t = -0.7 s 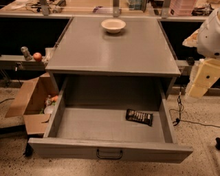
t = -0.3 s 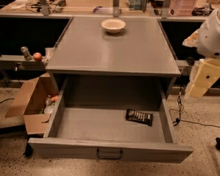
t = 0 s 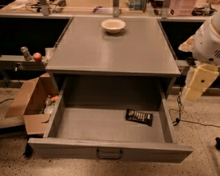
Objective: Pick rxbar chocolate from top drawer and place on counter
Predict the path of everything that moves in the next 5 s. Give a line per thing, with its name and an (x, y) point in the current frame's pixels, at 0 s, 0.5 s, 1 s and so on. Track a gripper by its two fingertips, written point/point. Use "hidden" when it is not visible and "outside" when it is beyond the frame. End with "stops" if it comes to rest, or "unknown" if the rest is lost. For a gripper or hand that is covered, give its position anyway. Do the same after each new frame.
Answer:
black rxbar chocolate bar: (139, 118) (139, 118) (139, 118) (139, 118) (139, 118) (139, 118) (139, 118) (139, 118) (140, 118) (144, 115) (152, 104)
robot gripper with yellow fingers: (186, 102)/(179, 48) (168, 122)/(163, 71) (161, 128)/(157, 79) (153, 130)/(150, 87) (148, 131)/(145, 92) (145, 132)/(142, 96) (141, 134)/(139, 101) (140, 131)/(138, 104) (139, 126)/(138, 108) (142, 120)/(141, 108) (150, 110)/(149, 97)

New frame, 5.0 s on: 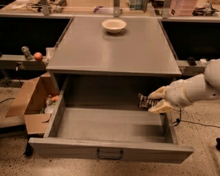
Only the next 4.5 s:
black rxbar chocolate bar: (152, 104) (150, 96) (148, 87) (144, 65) (142, 56) (140, 50) (137, 47) (135, 44) (134, 42) (133, 41)
robot gripper with yellow fingers: (150, 110)/(149, 97) (148, 102)/(148, 89) (146, 93)/(146, 80) (142, 70)/(142, 59) (139, 60)/(140, 50) (136, 52)/(138, 45) (133, 49)/(135, 43) (130, 46)/(133, 41) (129, 44)/(132, 39) (128, 42)/(131, 37)

